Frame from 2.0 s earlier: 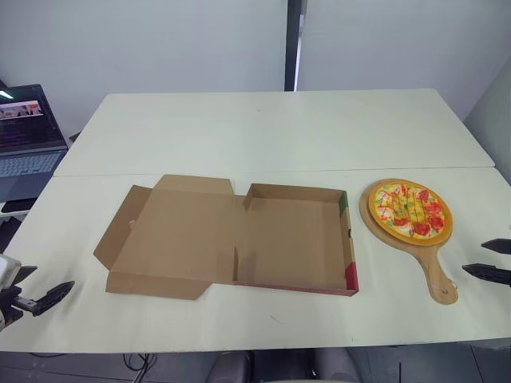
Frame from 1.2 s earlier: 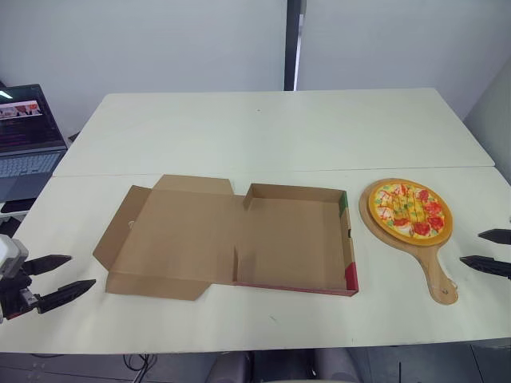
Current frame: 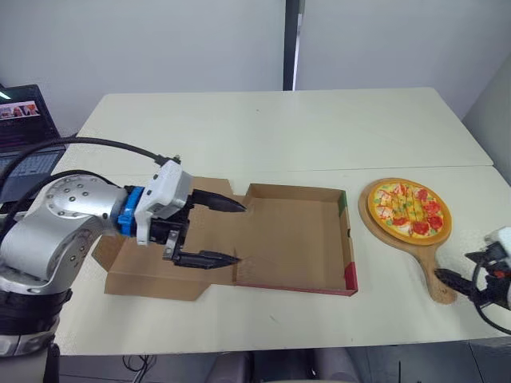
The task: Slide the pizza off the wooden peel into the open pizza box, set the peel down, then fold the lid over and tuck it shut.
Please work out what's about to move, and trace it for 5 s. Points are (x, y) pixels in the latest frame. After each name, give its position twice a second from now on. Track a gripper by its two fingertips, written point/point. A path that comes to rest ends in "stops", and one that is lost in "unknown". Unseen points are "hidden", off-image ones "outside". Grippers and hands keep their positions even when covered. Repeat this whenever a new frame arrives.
toy pizza: (410, 211) (410, 211) (405, 204) (377, 191) (343, 176) (302, 233) (299, 237) (299, 239) (297, 237) stops
wooden pizza peel: (410, 227) (410, 227) (408, 219) (382, 205) (351, 188) (343, 187) (359, 161) (405, 164) (422, 199) (430, 209) (424, 208)
left gripper: (247, 210)/(241, 260) (268, 218)/(260, 271) (262, 211)/(257, 262) (239, 213)/(237, 261) (211, 217)/(213, 262) (209, 221)/(212, 266) (215, 215)/(218, 261) (236, 199)/(240, 249) (263, 179)/(271, 230) (258, 171)/(271, 217) (192, 194)/(208, 225)
right gripper: (465, 255)/(434, 271) (435, 247)/(409, 260) (429, 249)/(419, 255) (418, 227)/(410, 237) (406, 199)/(396, 216) (393, 191)/(387, 208) (410, 168)/(402, 185) (450, 191)/(438, 202) (448, 232)/(437, 237) (445, 231)/(431, 240) (391, 185)/(371, 217)

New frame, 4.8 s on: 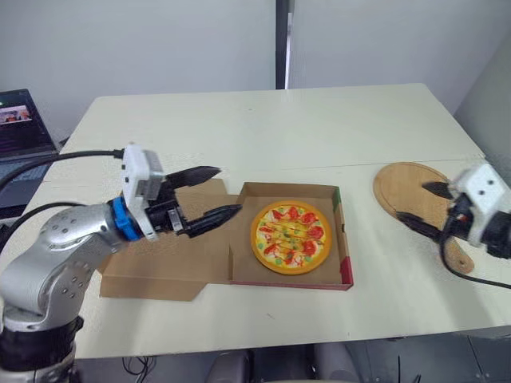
toy pizza: (291, 237) (297, 237) (301, 237) (301, 237) (301, 237) (301, 237) (296, 237) (288, 238) (272, 243) (254, 251) (243, 251)
wooden pizza peel: (421, 206) (429, 210) (434, 213) (434, 213) (434, 213) (434, 213) (434, 212) (434, 211) stops
cardboard pizza box: (226, 237) (232, 234) (236, 233) (235, 232) (232, 230) (231, 229) (224, 220) (222, 209) (240, 195) (248, 191) (246, 198)
left gripper: (221, 170)/(243, 206) (148, 230)/(155, 253) (115, 269)/(116, 285) (130, 261)/(132, 275) (135, 258)/(136, 264) (137, 263)/(138, 269) (131, 240)/(133, 245) (134, 211)/(135, 217) (166, 162)/(166, 167) (192, 132)/(189, 136) (196, 133)/(194, 136)
right gripper: (422, 185)/(394, 214) (345, 185)/(336, 222) (300, 185)/(301, 228) (301, 186)/(303, 229) (299, 185)/(303, 227) (299, 184)/(302, 227) (323, 187)/(326, 209) (340, 194)/(343, 200) (330, 220)/(332, 226) (315, 250)/(315, 255) (309, 234)/(306, 245)

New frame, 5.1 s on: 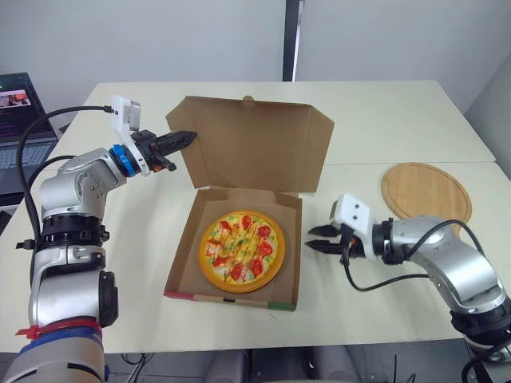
toy pizza: (241, 251) (238, 251) (238, 251) (244, 240) (249, 228) (251, 227) (252, 227) (251, 229) (250, 232) stops
wooden pizza peel: (432, 207) (428, 206) (428, 206) (426, 205) (424, 203) (422, 202) (422, 202) (421, 202) (420, 204) stops
cardboard pizza box: (246, 199) (238, 197) (238, 197) (243, 182) (248, 166) (247, 173) (245, 176) (244, 182) (243, 190) (241, 194) (240, 195)
left gripper: (196, 133)/(195, 136) (186, 134)/(184, 138) (188, 133)/(185, 136) (193, 118)/(191, 122) (199, 103)/(197, 108) (192, 116)/(190, 121) (188, 122)/(186, 127) (184, 129)/(183, 134) (182, 141)/(181, 146) (177, 146)/(177, 151) (175, 147)/(176, 152)
right gripper: (307, 231)/(304, 243) (329, 152)/(308, 172) (306, 147)/(303, 149) (310, 132)/(307, 135) (314, 117)/(311, 120) (310, 132)/(308, 135) (309, 137)/(306, 140) (307, 144)/(305, 147) (306, 152)/(302, 155) (301, 155)/(297, 157) (298, 156)/(294, 158)

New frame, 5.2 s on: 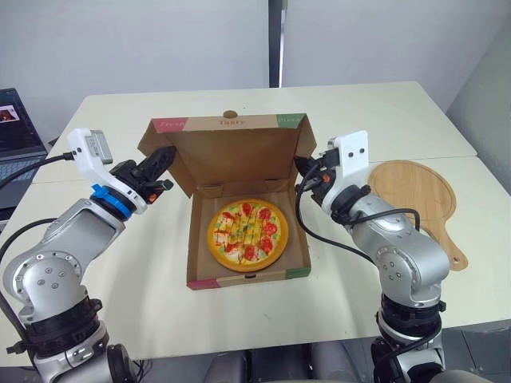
cardboard pizza box: (240, 195) (242, 195) (242, 201) (242, 207) (242, 213) (241, 219) (241, 220) (243, 218) (245, 218) (246, 220) (243, 224)
left gripper: (175, 146)/(176, 151) (176, 149)/(179, 153) (175, 158)/(179, 161) (174, 166)/(178, 170) (173, 175)/(178, 178) (171, 182)/(176, 185) (172, 184)/(177, 188) (173, 183)/(178, 187) (172, 188)/(187, 188) (164, 195)/(191, 193) (141, 185)/(162, 194)
right gripper: (297, 156)/(294, 158) (299, 154)/(295, 156) (299, 161)/(296, 163) (299, 168)/(296, 170) (299, 175)/(296, 177) (298, 182)/(294, 185) (314, 176)/(308, 180) (341, 161)/(332, 168) (331, 155)/(324, 160) (302, 154)/(298, 157) (296, 158)/(294, 161)

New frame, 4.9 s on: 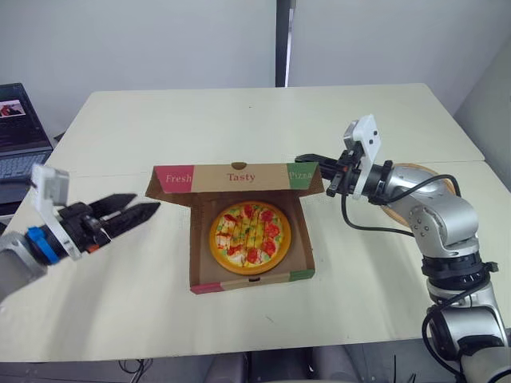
cardboard pizza box: (244, 222) (239, 231) (240, 232) (238, 227) (239, 225) (237, 224) (239, 226) (240, 225) (244, 212) (249, 207) (251, 199)
left gripper: (137, 195)/(161, 203) (159, 148)/(169, 156) (186, 160)/(191, 163) (186, 157)/(189, 160) (163, 183)/(166, 189) (151, 180)/(155, 186) (148, 201)/(159, 217) (160, 195)/(175, 208) (176, 186)/(181, 189) (187, 183)/(190, 185) (192, 172)/(196, 174)
right gripper: (297, 156)/(295, 160) (291, 165)/(289, 168) (291, 164)/(289, 167) (293, 157)/(290, 160) (292, 156)/(289, 159) (291, 155)/(288, 159) (289, 155)/(286, 158) (292, 159)/(288, 165) (322, 177)/(308, 194) (313, 175)/(307, 182) (312, 164)/(308, 166)

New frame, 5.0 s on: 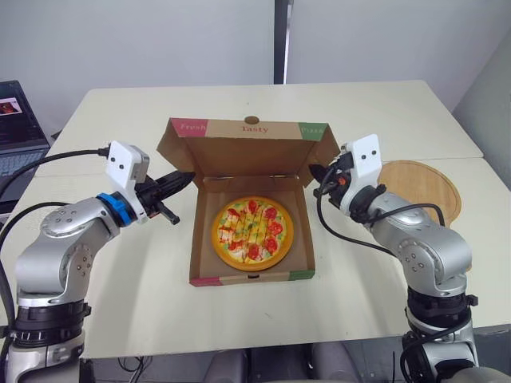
toy pizza: (252, 234) (252, 234) (238, 240) (237, 240) (236, 241) stops
cardboard pizza box: (251, 199) (248, 203) (231, 215) (229, 216) (227, 216) (225, 216) (222, 215) (221, 217) (221, 227) (222, 238) (226, 237)
left gripper: (192, 172)/(196, 174) (194, 183)/(197, 185) (198, 195)/(202, 199) (181, 194)/(194, 198) (163, 193)/(186, 197) (146, 191)/(177, 195) (163, 189)/(167, 191) (166, 190)/(169, 193) (164, 201)/(168, 204) (162, 215)/(166, 219) (163, 213)/(168, 218)
right gripper: (312, 164)/(308, 166) (307, 167)/(304, 169) (291, 180)/(288, 182) (291, 178)/(287, 181) (290, 177)/(287, 179) (289, 176)/(286, 178) (287, 175)/(284, 177) (284, 176)/(280, 178) (282, 185)/(278, 188) (283, 199)/(275, 206) (291, 219)/(266, 238)

